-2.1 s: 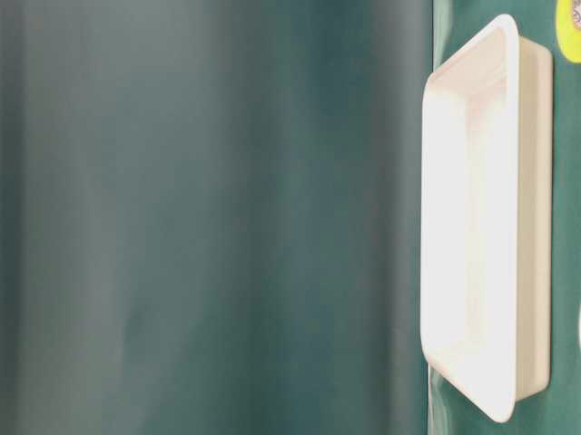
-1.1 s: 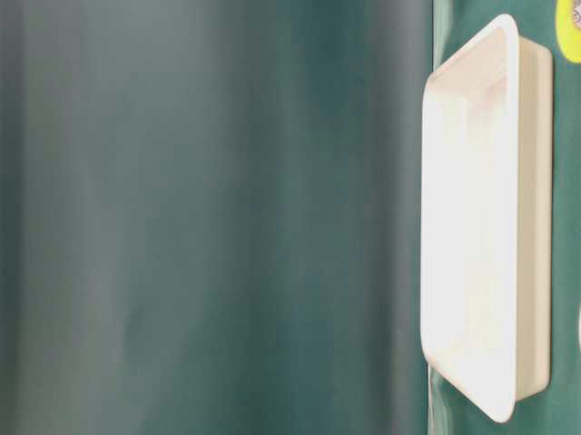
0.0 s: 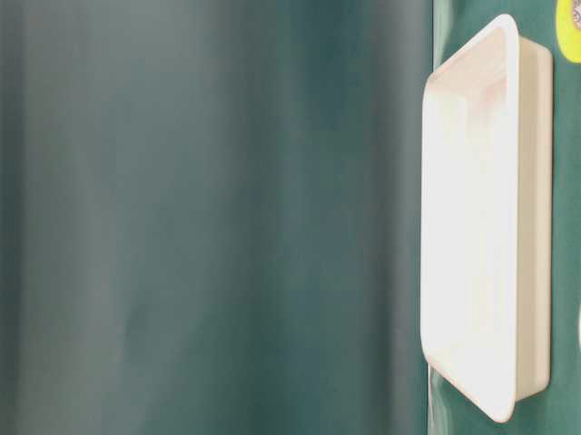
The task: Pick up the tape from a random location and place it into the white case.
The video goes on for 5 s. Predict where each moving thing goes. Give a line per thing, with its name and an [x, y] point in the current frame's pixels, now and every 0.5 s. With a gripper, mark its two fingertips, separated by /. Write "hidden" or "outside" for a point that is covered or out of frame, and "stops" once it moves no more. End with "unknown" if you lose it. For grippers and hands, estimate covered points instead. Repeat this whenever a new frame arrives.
left gripper: outside outside [62, 343]/[25, 338] [149, 377]/[123, 365] [256, 420]/[242, 398] [284, 416]/[275, 392] [297, 409]/[289, 385] [408, 404]/[402, 381] outside outside outside

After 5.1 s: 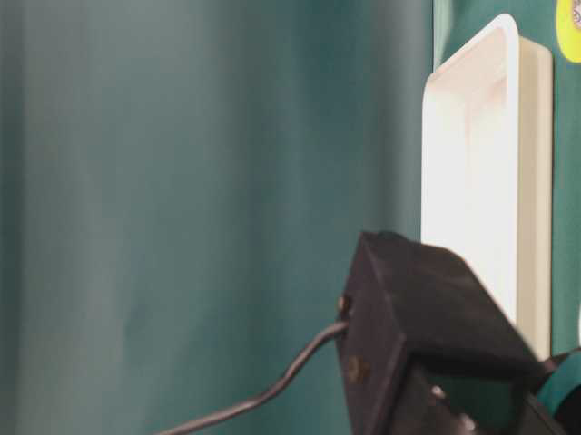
black tape roll: hidden hidden hidden hidden hidden hidden hidden hidden [213, 372] [229, 365] [238, 339]
left gripper: outside outside outside outside outside outside outside outside [234, 378]/[224, 359] [244, 366]/[240, 359] [252, 340]/[248, 334]

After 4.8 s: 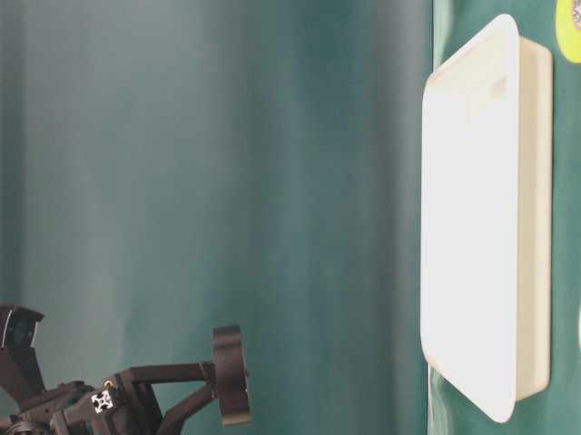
black tape roll: [231, 375] [247, 285] [273, 203] [287, 196] [338, 212] [412, 222] [458, 221] [483, 224] [494, 230] stops
left gripper: [246, 376]/[242, 370] [261, 287]/[257, 282] [290, 207]/[286, 202] [304, 202]/[300, 196] [354, 218]/[350, 213] [425, 226]/[421, 221] [470, 224]/[467, 220] [485, 222]/[481, 218] [480, 220]/[476, 216] [358, 214]/[352, 207] [265, 214]/[259, 205]

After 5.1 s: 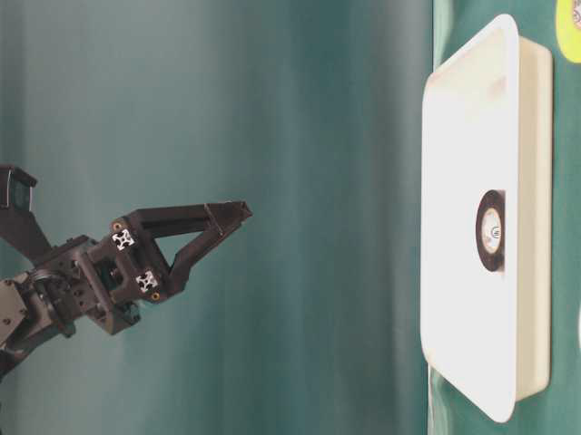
left gripper: [251, 214]/[245, 205] [252, 245]/[243, 222] [252, 277]/[241, 240] outside outside outside outside outside outside outside outside

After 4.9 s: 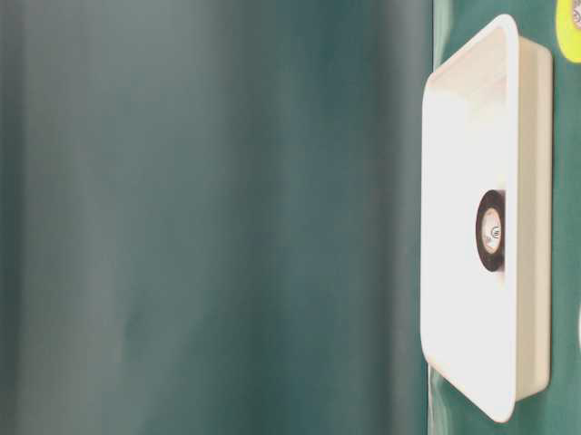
right gripper: outside outside [313, 51]/[330, 1] [346, 43]/[361, 5] [396, 23]/[400, 13] [424, 23]/[426, 14] [468, 22]/[470, 13] [513, 21]/[515, 11] [554, 19]/[556, 9] [579, 16]/[579, 4] [579, 12]/[579, 2]

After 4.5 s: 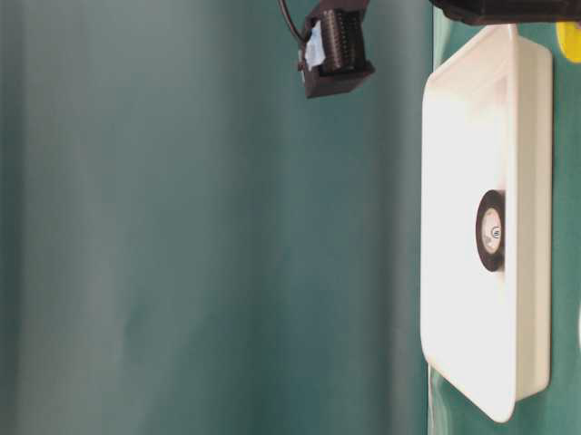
yellow tape roll: [576, 22] [575, 21] [575, 20] [544, 24] [389, 42] [353, 40] [321, 37] [295, 35] [297, 39] [296, 45] [297, 45]
right gripper: [579, 15]/[579, 4] [579, 12]/[579, 2] [579, 9]/[579, 1] [554, 9]/[555, 2] [414, 23]/[422, 12] [376, 22]/[384, 11] [341, 21]/[348, 9] [312, 21]/[319, 9] [315, 31]/[322, 21] [313, 51]/[319, 48] [312, 55]/[318, 55]

